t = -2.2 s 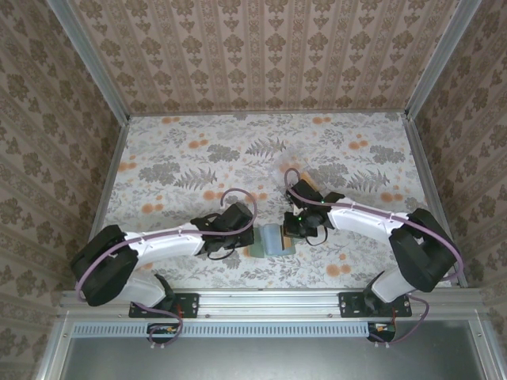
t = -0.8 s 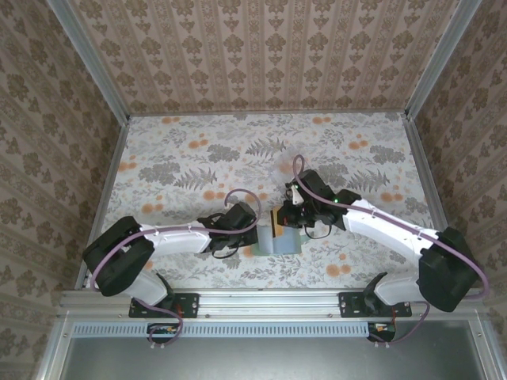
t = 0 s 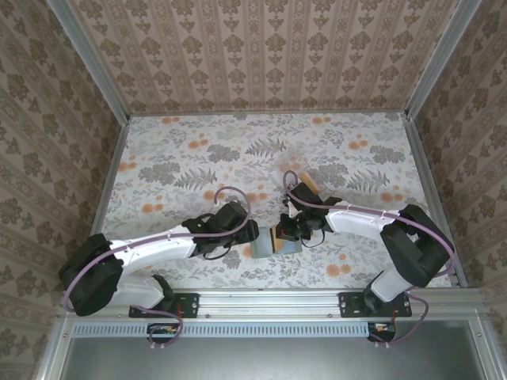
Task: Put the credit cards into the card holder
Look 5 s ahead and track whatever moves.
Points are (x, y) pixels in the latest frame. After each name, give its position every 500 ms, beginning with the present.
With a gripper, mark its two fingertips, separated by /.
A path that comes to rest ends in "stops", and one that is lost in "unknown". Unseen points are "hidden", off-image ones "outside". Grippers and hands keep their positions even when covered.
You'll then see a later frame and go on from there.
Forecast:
green card holder with clear sleeves: (276, 241) (276, 241) (276, 241) (276, 241) (279, 242) (286, 242) (291, 242) stops
orange card with black stripe: (277, 239) (277, 240) (274, 240) (271, 240) (275, 241) (283, 241) stops
robot's left gripper: (238, 233)/(253, 230) (246, 237)/(253, 236) (248, 236)/(252, 235) (248, 236)/(253, 235) (249, 236)/(253, 235) (249, 236)/(253, 235) (251, 235)/(257, 235) (259, 231)/(268, 230) (262, 235)/(270, 234) stops
robot's right gripper: (277, 237)/(277, 237) (279, 235)/(279, 235) (276, 237)/(276, 238) (272, 238)/(273, 238) (275, 239)/(281, 241) (278, 238)/(289, 241) (284, 238)/(296, 239) (289, 237)/(298, 238) stops

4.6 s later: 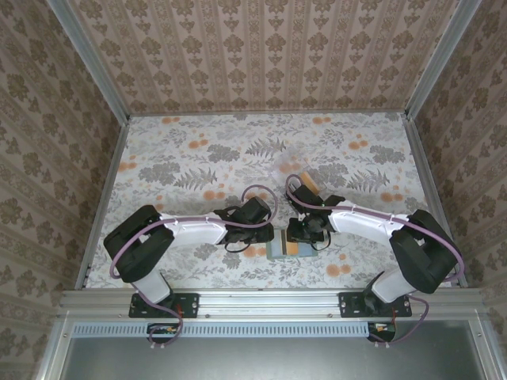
green card holder with clear sleeves: (292, 243) (291, 243) (291, 243) (291, 243) (290, 243) (289, 245) (291, 245) (293, 245) (287, 245) (279, 243) (273, 241)
orange card with black stripe: (289, 241) (285, 241) (284, 241) (284, 242) (282, 242) (277, 243) (280, 243) (282, 244) (276, 243) (268, 242) (261, 240)
robot's left gripper: (262, 235)/(270, 234) (263, 234)/(270, 234) (263, 234)/(270, 234) (264, 234)/(270, 234) (264, 234)/(270, 234) (263, 234)/(271, 233) (263, 234)/(269, 234) (263, 234)/(269, 233) (261, 228)/(268, 227) (250, 222)/(258, 221) (243, 212)/(256, 209)
robot's right gripper: (291, 239)/(298, 240) (287, 240)/(294, 240) (282, 238)/(289, 239) (287, 240)/(295, 241) (284, 240)/(290, 241) (279, 241)/(285, 243) (285, 240)/(293, 241) (292, 238)/(304, 239) (308, 241)/(320, 243) (288, 240)/(298, 243) (296, 189)/(317, 189)

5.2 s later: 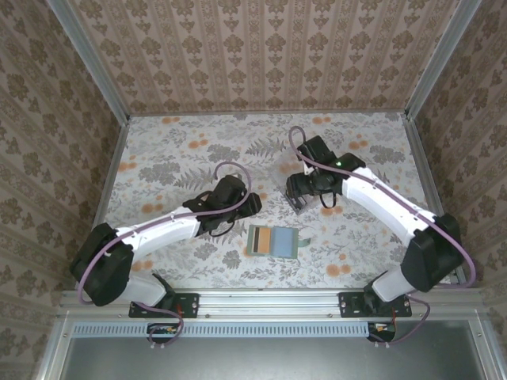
pale pink card with black stripe: hidden hidden hidden hidden hidden hidden hidden (302, 195) (298, 191) (284, 188) (276, 185)
robot's left gripper: (243, 206)/(256, 202) (242, 205)/(256, 201) (243, 205)/(257, 200) (243, 204)/(257, 200) (243, 204)/(257, 200) (244, 205)/(257, 201) (244, 205)/(257, 201) (244, 205)/(258, 201) (247, 202)/(259, 197) (259, 186)/(268, 178) (267, 182)/(272, 177)
robot's right gripper: (294, 189)/(316, 185) (301, 189)/(313, 185) (300, 190)/(309, 186) (301, 190)/(309, 184) (304, 186)/(308, 183) (304, 187)/(305, 185) (304, 187)/(305, 187) (305, 182)/(306, 182) (300, 184)/(300, 184) (288, 186)/(289, 186) (282, 182)/(283, 182)

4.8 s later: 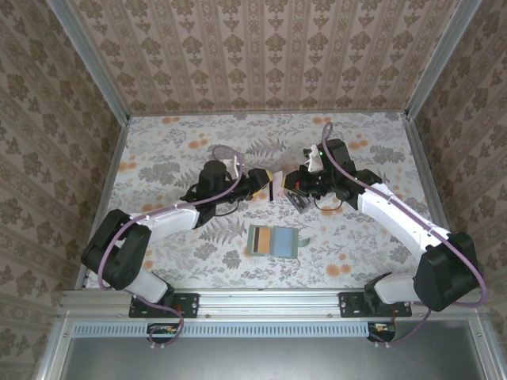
pale pink card with black stripe: (276, 186) (277, 183) (274, 195) (268, 216) (264, 234) (265, 235) (268, 236) (269, 237) (270, 240) (273, 241) (277, 242)
robot's left gripper: (265, 184)/(272, 177) (269, 181)/(270, 179) (268, 180)/(268, 180) (257, 198)/(258, 198) (258, 227)/(258, 227) (260, 228)/(261, 228) (263, 230)/(263, 229) (264, 231)/(264, 231) (263, 235)/(263, 235) (266, 235)/(266, 235) (269, 237)/(274, 236)
robot's right gripper: (283, 185)/(283, 185) (284, 181)/(284, 182) (283, 183)/(287, 186) (287, 210)/(291, 212) (292, 239)/(293, 239) (296, 241)/(297, 242) stops

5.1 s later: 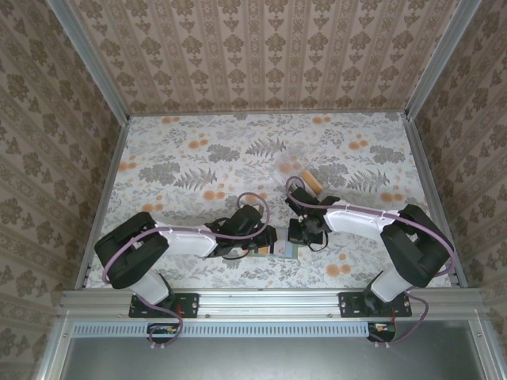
robot's left gripper: (269, 238)/(275, 236) (272, 238)/(281, 237) (274, 239)/(281, 238) (274, 240)/(281, 238) (272, 239)/(282, 237) (268, 239)/(281, 237) (263, 231)/(279, 229) (245, 218)/(265, 213) (236, 220)/(256, 214) (230, 220)/(250, 213) (228, 221)/(248, 214)
robot's right gripper: (295, 242)/(296, 242) (295, 242)/(296, 242) (294, 241)/(295, 241) (293, 241)/(294, 241) (292, 240)/(295, 241) (295, 231)/(299, 232) (299, 208)/(307, 208) (299, 196)/(308, 195) (296, 196)/(304, 192) stops

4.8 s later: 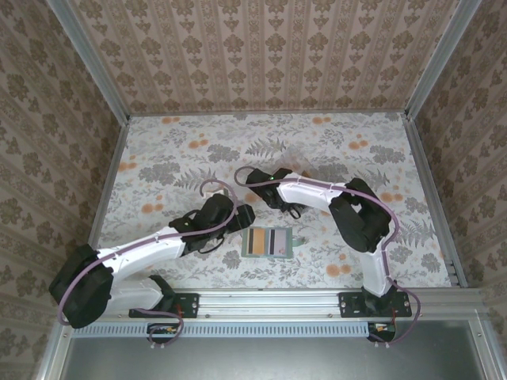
robot's left gripper: (229, 220)/(249, 213) (228, 221)/(248, 214) (228, 221)/(248, 214) (227, 222)/(248, 214) (227, 222)/(247, 215) (227, 223)/(248, 215) (225, 226)/(246, 219) (229, 232)/(247, 226) (232, 237)/(248, 231) (235, 236)/(247, 232) (237, 236)/(247, 232)
robot's right gripper: (296, 199)/(303, 192) (298, 195)/(304, 189) (300, 193)/(303, 190) (299, 194)/(300, 193) (300, 193)/(300, 193) (302, 198)/(303, 198) (302, 215)/(303, 215) (295, 230)/(296, 230) (294, 232)/(294, 232) (292, 232)/(292, 232) (287, 231)/(287, 231)

